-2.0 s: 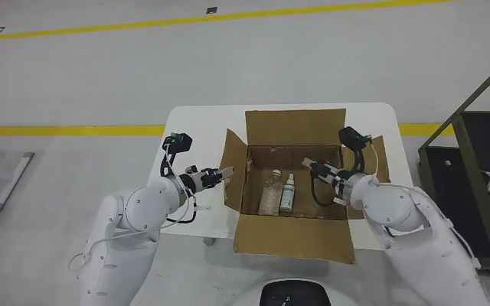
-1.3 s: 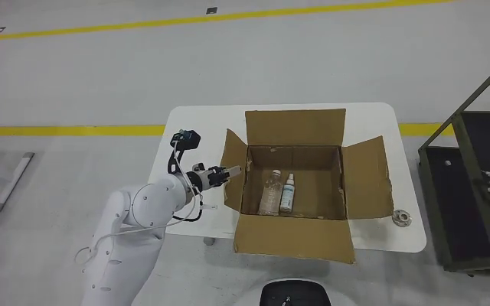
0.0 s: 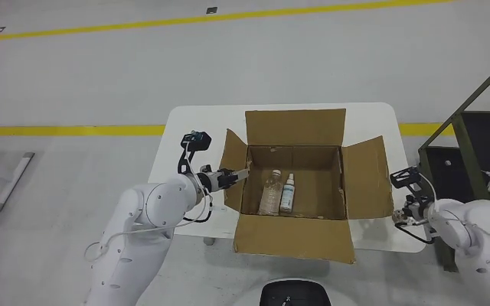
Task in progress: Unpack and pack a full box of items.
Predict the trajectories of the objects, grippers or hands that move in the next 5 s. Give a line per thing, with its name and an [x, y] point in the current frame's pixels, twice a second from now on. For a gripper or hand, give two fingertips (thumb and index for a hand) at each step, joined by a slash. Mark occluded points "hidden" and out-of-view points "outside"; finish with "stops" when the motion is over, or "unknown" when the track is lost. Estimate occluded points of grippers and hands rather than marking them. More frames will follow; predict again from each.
round metal flange: [401, 218] [401, 218] [401, 218] [401, 218] [401, 218] [401, 215] [399, 195] [397, 148] [336, 168] [312, 182] [302, 188]
robot's left gripper: [208, 174]/[250, 173] [207, 172]/[248, 171] [206, 169]/[248, 169] [205, 169]/[247, 168] [206, 170]/[248, 170] [206, 171]/[248, 171] [206, 171]/[248, 170] [204, 171]/[245, 169] [200, 170]/[241, 166] [195, 170]/[235, 166] [193, 170]/[234, 165]
robot's right gripper: [407, 204]/[408, 204] [392, 209]/[412, 204] [387, 214]/[418, 207] [390, 218]/[412, 213] [392, 219]/[412, 215] [393, 219]/[407, 216] [392, 195]/[397, 195] [410, 135]/[408, 138] [323, 171]/[328, 171] [308, 179]/[313, 177] [295, 188]/[305, 185]

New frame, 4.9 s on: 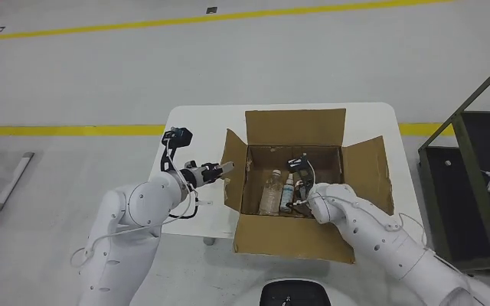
robot's left gripper: [194, 170]/[234, 165] [194, 170]/[235, 166] [199, 169]/[240, 167] [203, 170]/[243, 169] [204, 169]/[246, 168] [200, 170]/[242, 168] [193, 170]/[221, 166] [221, 179]/[221, 179] [258, 176]/[259, 176] [267, 181]/[268, 181] [268, 181]/[269, 181]
robot's right gripper: [298, 187]/[305, 185] [281, 184]/[313, 174] [344, 119]/[379, 121] [448, 155]/[448, 155] [364, 161]/[364, 161] [319, 191]/[320, 191] [342, 163]/[342, 163] [378, 141]/[378, 141] [361, 125]/[361, 125] [346, 113]/[346, 114] [351, 112]/[350, 112]

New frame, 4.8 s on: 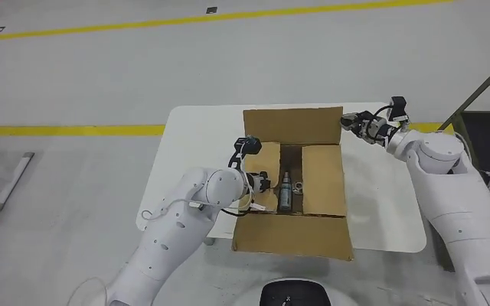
brown cardboard box: [294, 184] [293, 188] [292, 193] [290, 196] [289, 197] [289, 197] [289, 197] [289, 197] [289, 197] [291, 195] [292, 187]
robot's left gripper: [268, 181]/[268, 182] [268, 180]/[268, 180] [267, 182]/[268, 182] [238, 177]/[276, 181] [217, 180]/[258, 186] [219, 179]/[260, 196] [207, 178]/[245, 206] [218, 174]/[249, 215] [199, 200]/[229, 240] [217, 210]/[245, 253] [217, 187]/[250, 226]
robot's right gripper: [341, 114]/[341, 114] [342, 118]/[342, 119] [327, 122]/[327, 123] [312, 142]/[312, 142] [312, 143]/[312, 143] [310, 157]/[310, 157] [310, 158]/[310, 158] [311, 159]/[311, 159] [312, 162]/[312, 162] [314, 159]/[315, 159] [330, 138]/[330, 139]

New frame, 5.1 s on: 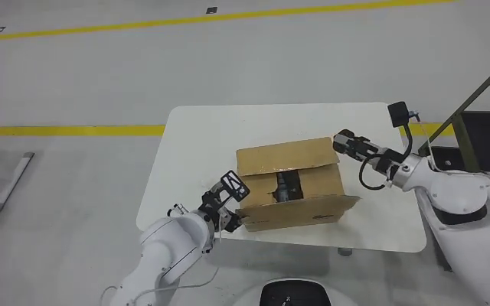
robot's left gripper: [217, 183]/[249, 222] [218, 174]/[251, 209] [222, 173]/[253, 208] [198, 183]/[234, 213] [190, 194]/[227, 220] [206, 187]/[242, 210] [213, 179]/[249, 198] [210, 182]/[245, 202] [210, 169]/[247, 183] [203, 163]/[242, 174] [206, 161]/[246, 175]
robot's right gripper: [332, 137]/[332, 137] [327, 151]/[327, 151] [301, 159]/[301, 158] [293, 166]/[293, 166] [293, 166]/[294, 166] [295, 168]/[295, 168] stops

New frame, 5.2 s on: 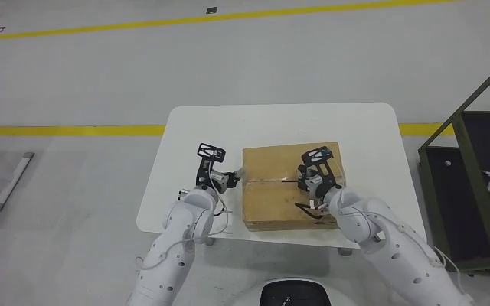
human hand: outside outside outside outside outside outside [20, 91]/[17, 97] [18, 43]/[13, 48] [21, 32]/[18, 37] outside outside
robot's left gripper: [206, 160]/[246, 172] [213, 138]/[255, 154] [236, 122]/[278, 147] [271, 124]/[309, 158] [303, 128]/[337, 171] [241, 141]/[284, 167] [194, 165]/[240, 177] stops
robot's right gripper: [296, 171]/[296, 171] [295, 170]/[296, 170] [319, 151]/[320, 151] [375, 143]/[376, 143] [378, 151]/[382, 154] [359, 145]/[371, 166] [322, 139]/[336, 165] [323, 136]/[337, 160] [312, 137]/[329, 150] [302, 150]/[318, 155] [300, 161]/[310, 161]

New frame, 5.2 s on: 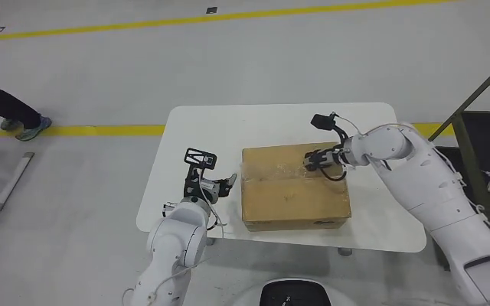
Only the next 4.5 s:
robot's left gripper: [193, 165]/[239, 178] [193, 165]/[239, 178] [196, 164]/[242, 178] [227, 156]/[248, 165] [250, 165]/[256, 168] [267, 169]/[268, 169] [265, 174]/[267, 175] [271, 175]/[276, 178] [291, 177]/[293, 179] [310, 173]/[313, 176]
robot's right gripper: [302, 163]/[303, 163] [295, 152]/[295, 152] [317, 154]/[317, 154] [330, 160]/[330, 160] [333, 164]/[334, 164] [335, 167]/[335, 167] [334, 168]/[335, 168] [336, 157]/[357, 164] [372, 144]/[374, 146] [396, 150]/[396, 150]

